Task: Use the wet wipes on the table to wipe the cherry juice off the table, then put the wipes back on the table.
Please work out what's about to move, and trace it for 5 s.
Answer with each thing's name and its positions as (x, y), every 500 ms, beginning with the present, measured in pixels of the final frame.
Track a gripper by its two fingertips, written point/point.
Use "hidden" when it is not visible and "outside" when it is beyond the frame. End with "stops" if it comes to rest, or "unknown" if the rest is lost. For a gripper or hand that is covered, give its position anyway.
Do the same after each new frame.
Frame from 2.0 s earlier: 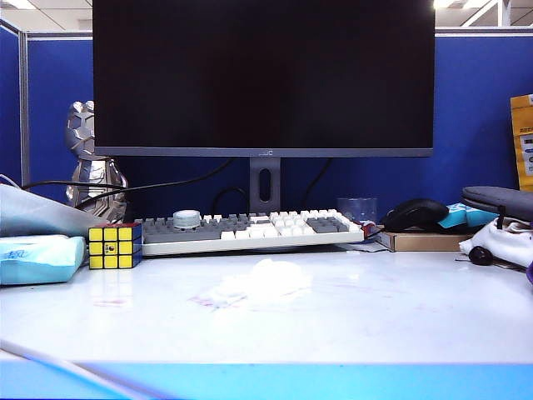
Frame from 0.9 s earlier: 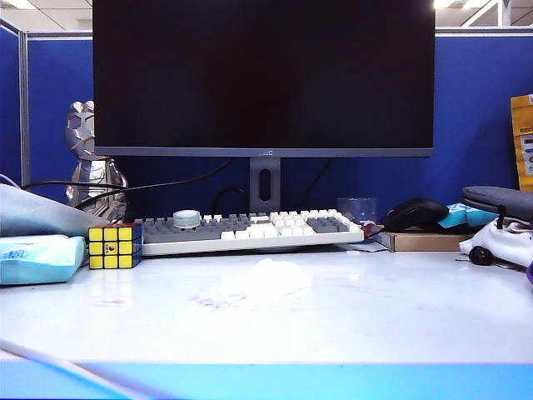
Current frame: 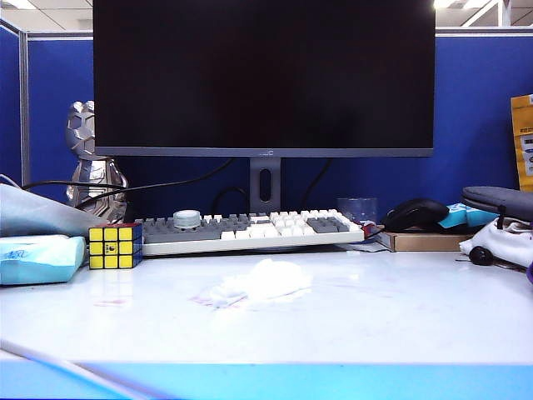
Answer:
white wet wipe: (261, 283) (261, 283) (261, 283) (261, 283) (261, 283) (251, 285) (253, 285) (252, 286) (228, 299) (221, 301) (269, 284)
robot's right gripper: outside (356, 31)/(358, 33) (251, 200)/(293, 210) (254, 252)/(294, 256) (278, 279)/(282, 279) (221, 287)/(224, 287) (230, 273)/(261, 266) (240, 283)/(267, 275) (233, 297)/(235, 296) (162, 327)/(166, 326) (278, 283)/(282, 283)

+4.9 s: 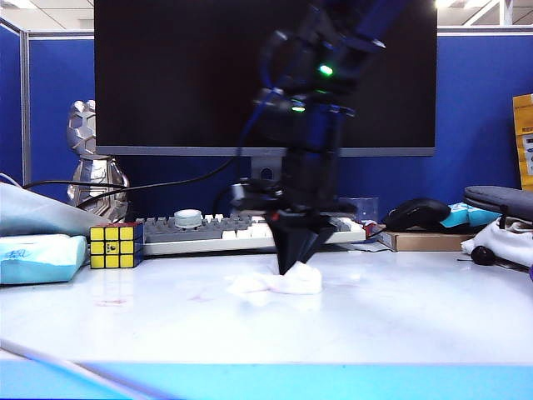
white wet wipe: (281, 281) (221, 295) (260, 283) (273, 274) (258, 262) (239, 263) (272, 267) (279, 276) (354, 277) (372, 280) (338, 275)
robot's right gripper: (282, 284)/(285, 284) (149, 299)/(153, 300) (299, 277)/(302, 276) (256, 276)/(259, 276) (249, 272)/(252, 271) (201, 261)/(204, 261) (290, 273)/(293, 272) (247, 293)/(250, 293) (377, 292)/(380, 291) (385, 292)/(388, 292) (315, 276)/(318, 276)

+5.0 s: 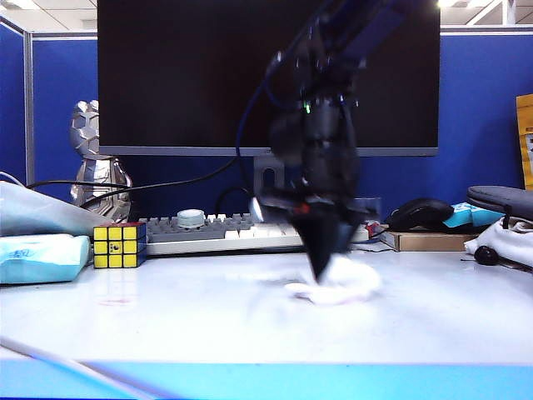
white wet wipe: (336, 283) (351, 183) (401, 258) (399, 300) (388, 326) (438, 306) (352, 274) (406, 273) (341, 293) (388, 289) (404, 276)
robot's right gripper: (320, 287)/(323, 287) (332, 165)/(335, 165) (382, 242)/(386, 241) (407, 316)/(410, 317) (369, 341)/(373, 341) (451, 318)/(454, 317) (332, 271)/(335, 272) (417, 277)/(420, 276) (298, 292)/(301, 293) (371, 302)/(374, 302) (431, 273)/(434, 272)

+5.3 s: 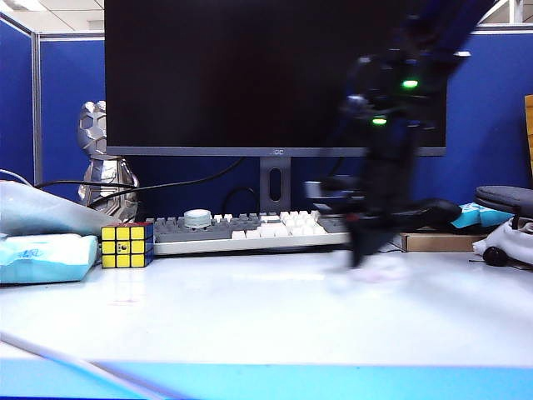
white wet wipe: (372, 269) (350, 268) (366, 262) (349, 262) (389, 264) (371, 274) (454, 258) (437, 225) (470, 252) (494, 282) (488, 278)
robot's right gripper: (350, 275)/(352, 275) (338, 276)/(340, 275) (345, 250)/(348, 250) (340, 267)/(343, 266) (387, 273)/(390, 273) (353, 286)/(355, 285) (440, 241)/(443, 240) (418, 226)/(421, 225) (465, 255)/(468, 254) (484, 294)/(487, 293) (487, 287)/(490, 286)

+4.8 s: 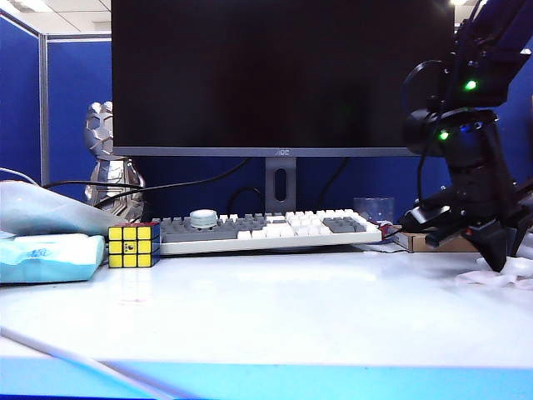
white wet wipe: (508, 274) (446, 281) (395, 270) (351, 266) (236, 290) (239, 289) (246, 284) stops
robot's right gripper: (501, 282)/(504, 281) (401, 302)/(404, 303) (390, 261)/(393, 260) (336, 268)/(339, 268) (211, 288)/(215, 289) (231, 291)/(235, 290) (210, 196)/(235, 197) (261, 30)/(263, 30) outside outside (525, 1)/(528, 1)

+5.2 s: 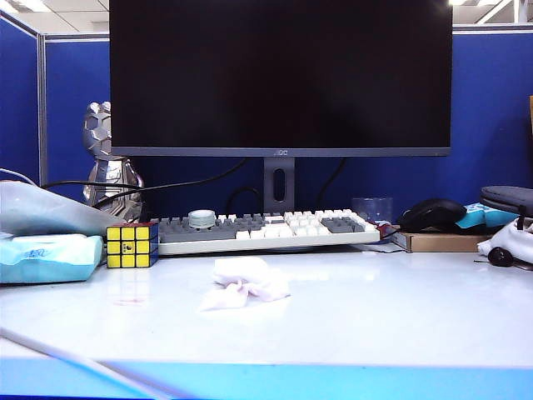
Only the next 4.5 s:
robot's left gripper: outside outside outside outside outside outside outside outside (127, 7)/outside (246, 207)/(266, 200)

